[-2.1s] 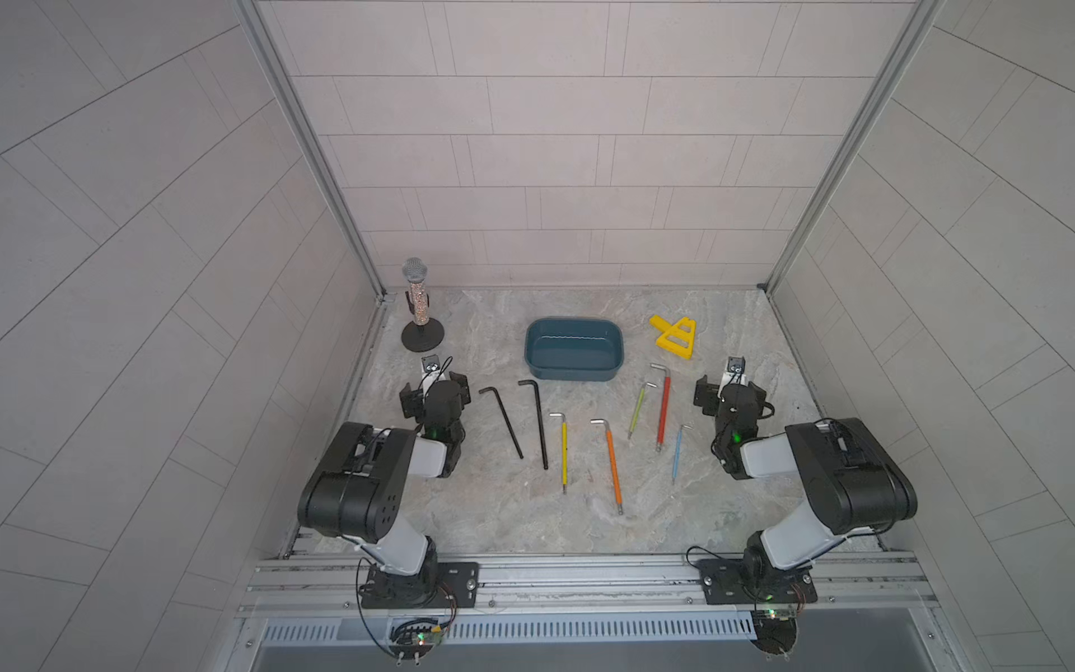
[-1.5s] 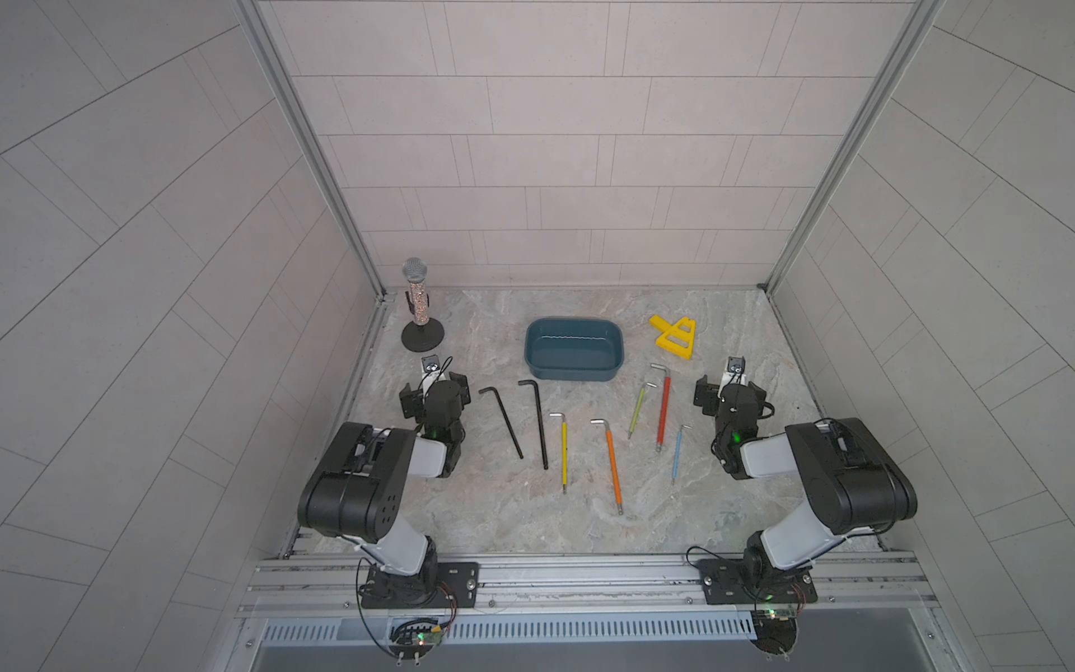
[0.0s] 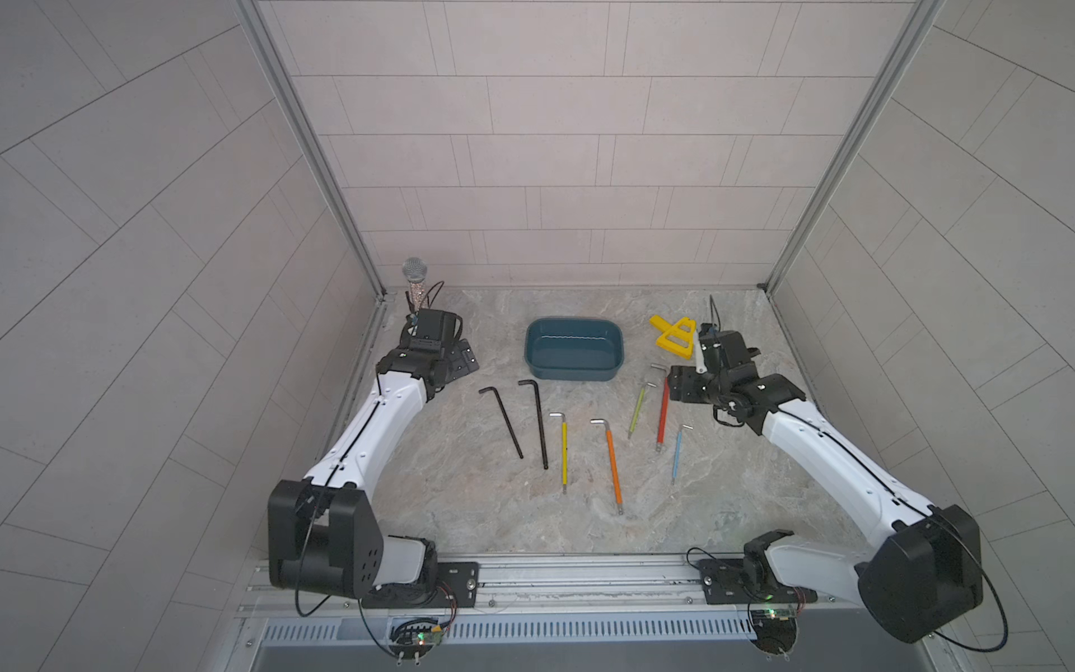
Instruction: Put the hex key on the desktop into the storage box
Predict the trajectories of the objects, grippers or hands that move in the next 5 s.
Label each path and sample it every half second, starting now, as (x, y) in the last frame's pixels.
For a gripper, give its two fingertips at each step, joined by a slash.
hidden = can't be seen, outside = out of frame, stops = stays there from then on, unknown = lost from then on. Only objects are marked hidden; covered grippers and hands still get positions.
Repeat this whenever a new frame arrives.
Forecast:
orange hex key: (611, 462) (611, 462) (611, 462) (611, 462) (609, 460) (612, 454) (613, 434) (601, 385) (591, 341) (588, 329) (581, 339)
left gripper: (467, 349)/(477, 368) (482, 364)/(492, 389) (485, 369)/(495, 395) (485, 367)/(495, 395) (485, 366)/(495, 395) (485, 367)/(495, 395) (486, 365)/(496, 391) (487, 357)/(499, 382) (489, 349)/(501, 373) stops
right gripper: (672, 395)/(675, 373) (623, 443)/(628, 426) (604, 455)/(622, 451) (600, 455)/(619, 452) (602, 454)/(613, 452) (607, 450)/(616, 448) (607, 431)/(616, 427) (595, 383)/(603, 378) (584, 339)/(591, 334) (580, 327)/(587, 322) (574, 339)/(581, 333)

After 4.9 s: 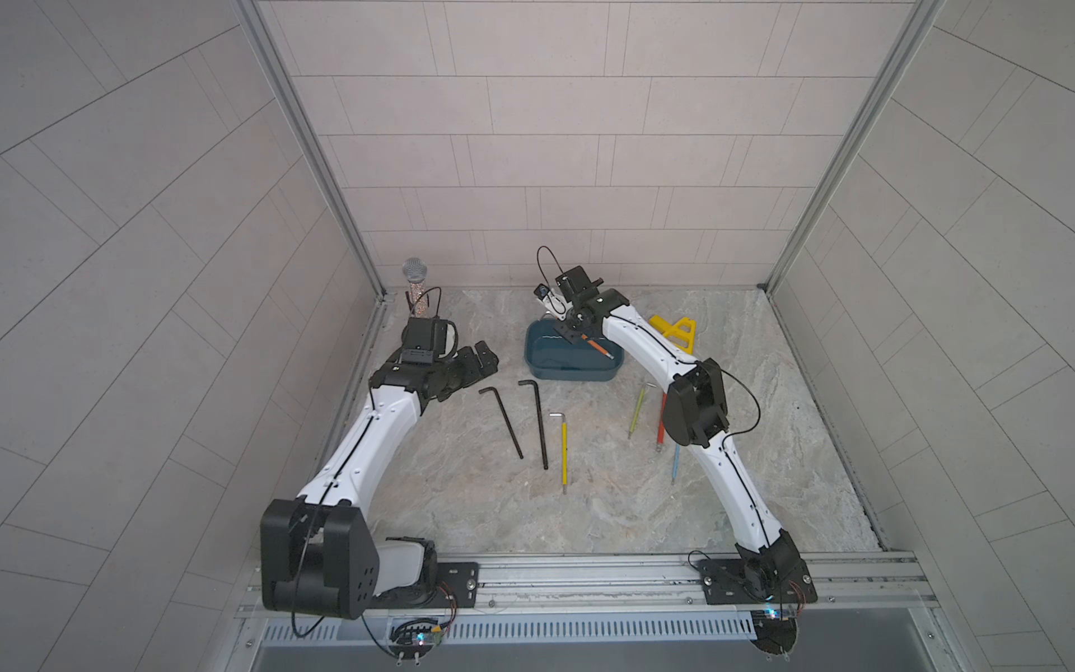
red hex key: (663, 405) (663, 405) (663, 405) (663, 405) (663, 405) (663, 405) (663, 405) (663, 405) (668, 409) (669, 372) (642, 339)
right gripper: (574, 338)/(581, 331) (573, 348)/(581, 340) (576, 352)/(589, 341) (616, 363)/(631, 356) (655, 374)/(673, 372) (662, 384)/(679, 383) (659, 393)/(676, 393) (657, 403)/(673, 403) (662, 408)/(673, 408) (663, 372)/(674, 371) (638, 342)/(647, 338)

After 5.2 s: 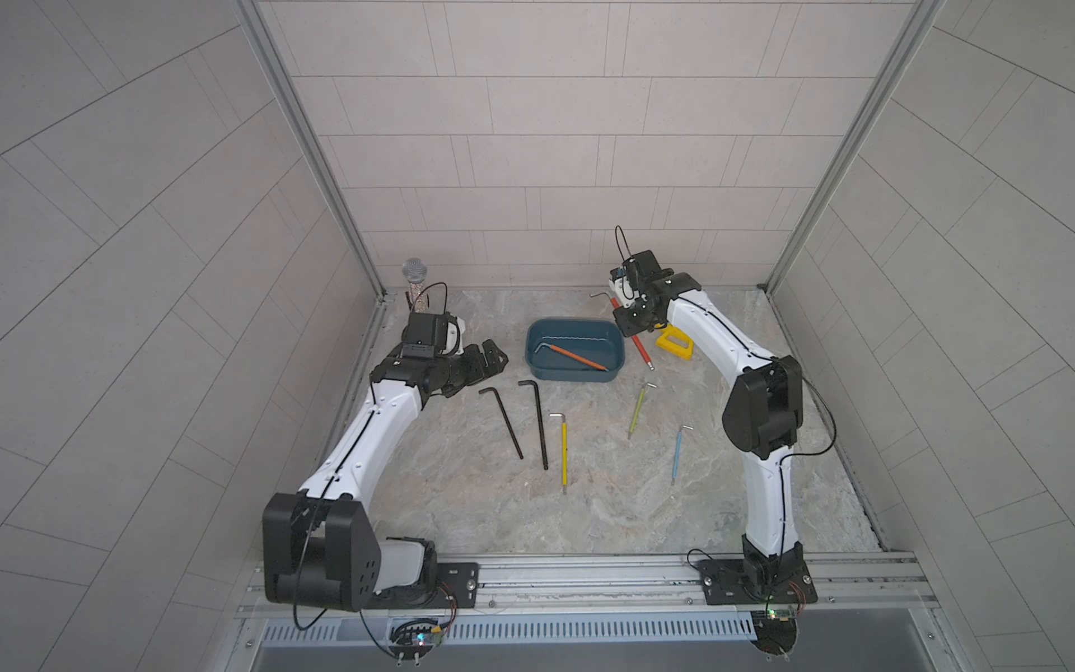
red hex key: (628, 328) (599, 322) (585, 328) (579, 335) (579, 344) stops
right gripper: (625, 331)/(633, 326) (597, 325)/(604, 320) (583, 331)/(590, 325) (577, 338)/(584, 331) (575, 346)/(585, 337) (579, 347)/(592, 335) (600, 319)/(612, 308) (651, 367)/(666, 361) (664, 402)/(680, 399) (668, 432)/(684, 431) (670, 455)/(687, 457)

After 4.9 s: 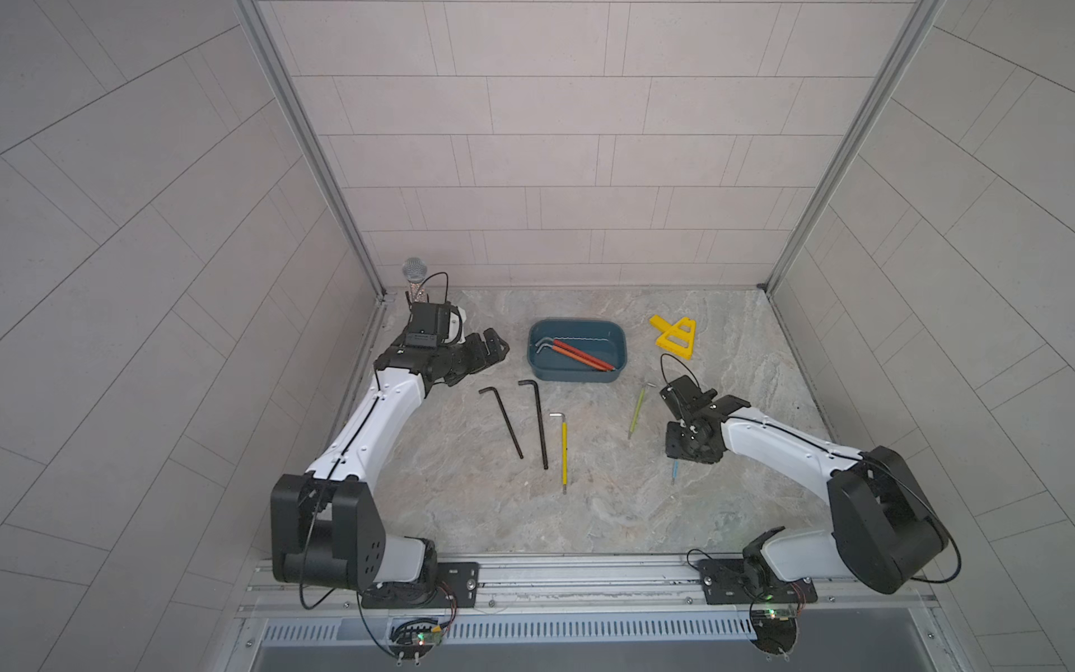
light blue hex key: (677, 452) (677, 452) (677, 452) (674, 437) (667, 401) (660, 365) (625, 333) (597, 338) (573, 351) (568, 356) (564, 360)
right gripper: (670, 455)/(687, 457) (671, 455)/(684, 456) (671, 454)/(682, 454) (669, 439)/(677, 439) (663, 404)/(670, 403) (657, 368)/(663, 366) (621, 336)/(628, 332) (594, 341)/(601, 335) (583, 352)/(591, 345) (609, 354)/(619, 348) (635, 356)/(648, 351)

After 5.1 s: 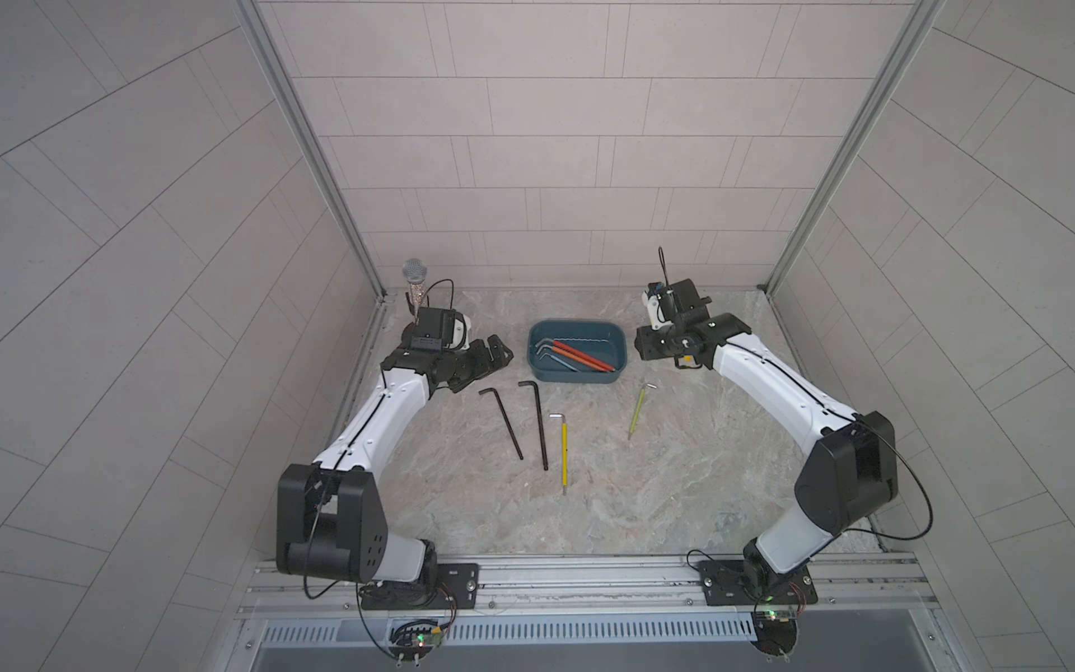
lime green hex key: (638, 408) (638, 408) (638, 408) (637, 408) (638, 410) (652, 404) (655, 358) (626, 344) (600, 342) (581, 348) (569, 361)
right gripper: (640, 356)/(653, 351) (635, 379)/(650, 377) (631, 401)/(647, 403) (629, 412)/(643, 415) (633, 412)/(641, 413) (649, 408)/(655, 407) (651, 362)/(658, 359) (623, 349)/(630, 344) (598, 346)/(605, 341) (579, 350)/(588, 344) (588, 344)/(599, 336)

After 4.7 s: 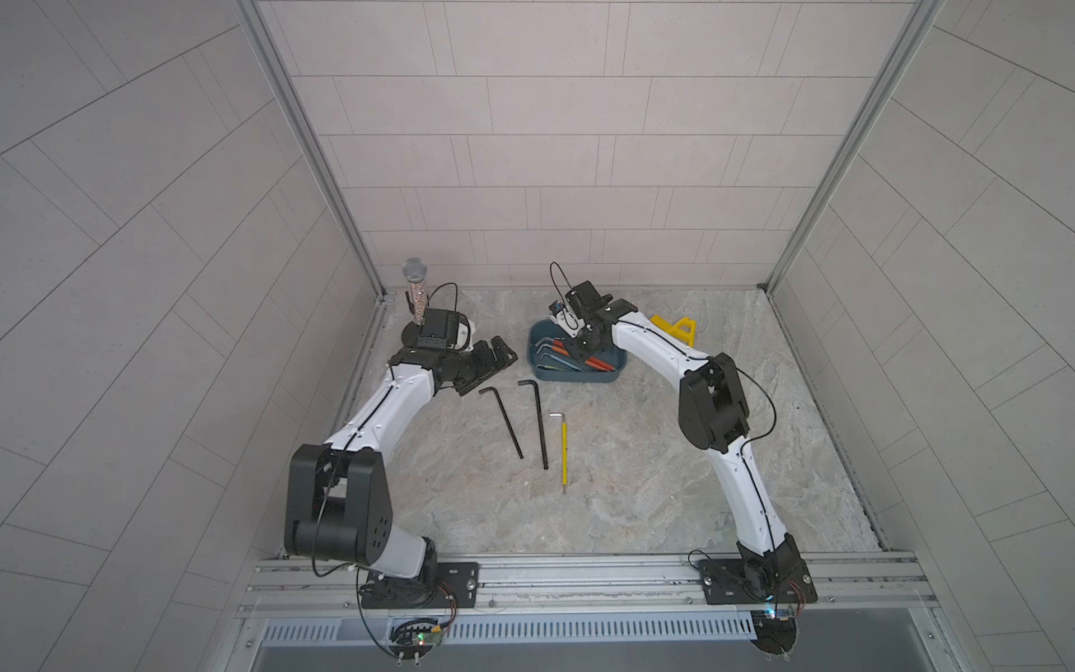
yellow hex key: (564, 449) (564, 449) (564, 449) (564, 449) (564, 449) (564, 449) (575, 448) (591, 425) (605, 375) (600, 341) (588, 339)
left gripper: (502, 339)/(516, 358) (497, 343)/(509, 363) (485, 338)/(495, 361) (480, 338)/(492, 361) (479, 338)/(490, 361) (479, 338)/(490, 361) (479, 338)/(490, 361) (482, 333)/(494, 355) (489, 312)/(504, 331) stops
right gripper: (573, 354)/(583, 348) (598, 338)/(610, 328) (603, 410)/(619, 404) (568, 436)/(586, 432) (555, 449)/(573, 447) (559, 450)/(571, 450) (572, 450)/(581, 448) (588, 428)/(596, 425) (601, 380)/(610, 376) (596, 343)/(603, 338) (584, 341)/(591, 336)

